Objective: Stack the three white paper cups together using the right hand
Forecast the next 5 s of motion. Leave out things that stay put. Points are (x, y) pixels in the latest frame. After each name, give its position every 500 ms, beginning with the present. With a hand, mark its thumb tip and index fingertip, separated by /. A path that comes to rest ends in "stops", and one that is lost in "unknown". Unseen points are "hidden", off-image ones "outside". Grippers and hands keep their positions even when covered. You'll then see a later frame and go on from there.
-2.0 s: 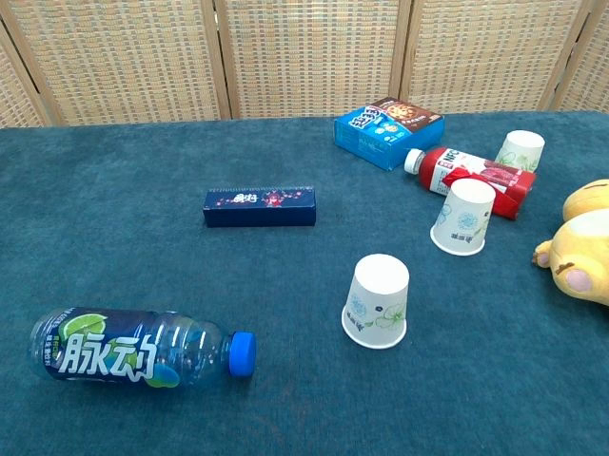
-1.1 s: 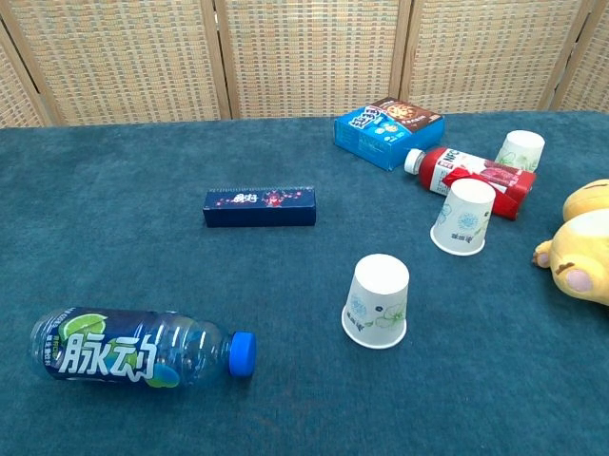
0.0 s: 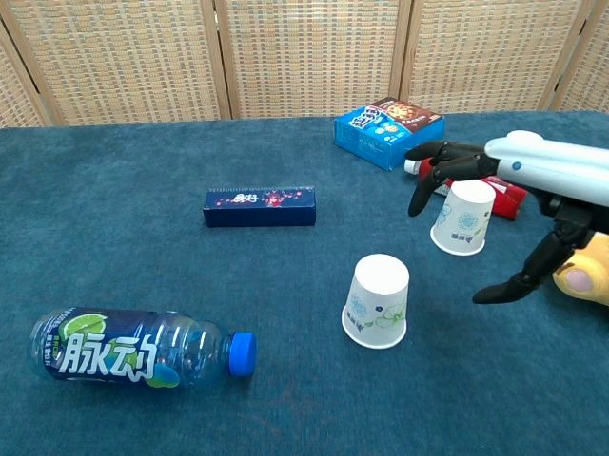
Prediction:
white paper cup with blue and green flowers: (376, 301) (376, 301) (376, 301) (379, 302) (403, 264) (452, 171) (477, 163) (470, 190) (465, 209) stops
five-fingered robot hand: (474, 299)/(411, 214) (429, 302)/(375, 222) (416, 310)/(371, 239) (404, 318)/(375, 261) (422, 278)/(404, 226) (469, 186)/(457, 133) (492, 176)/(482, 126) (498, 183)/(477, 125) (515, 158)/(489, 94) (533, 129)/(504, 65) (540, 136)/(513, 66)

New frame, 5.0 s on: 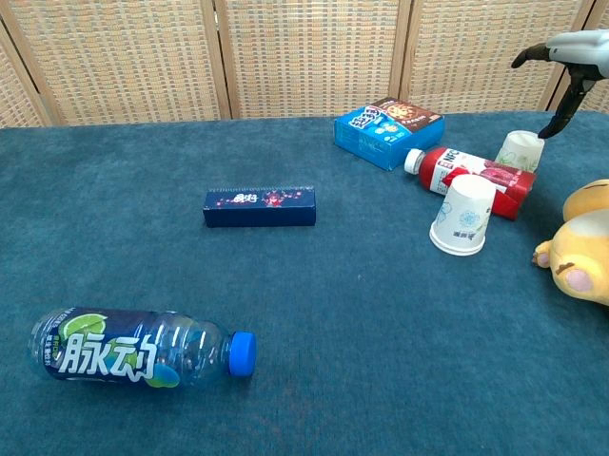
white paper cup with green leaves: (516, 162) (516, 162) (516, 164) (519, 167) (522, 156) (522, 121) (526, 105) (527, 126) (496, 155) (492, 163) (472, 185)
five-fingered robot hand: (540, 136)/(513, 66) (541, 150)/(520, 108) (538, 163)/(520, 127) (536, 174)/(523, 139) (535, 164)/(524, 129) (538, 130)/(528, 90) (545, 117)/(533, 71) (551, 140)/(533, 86) (519, 168)/(500, 116) (514, 177)/(497, 128) (515, 180)/(488, 124)

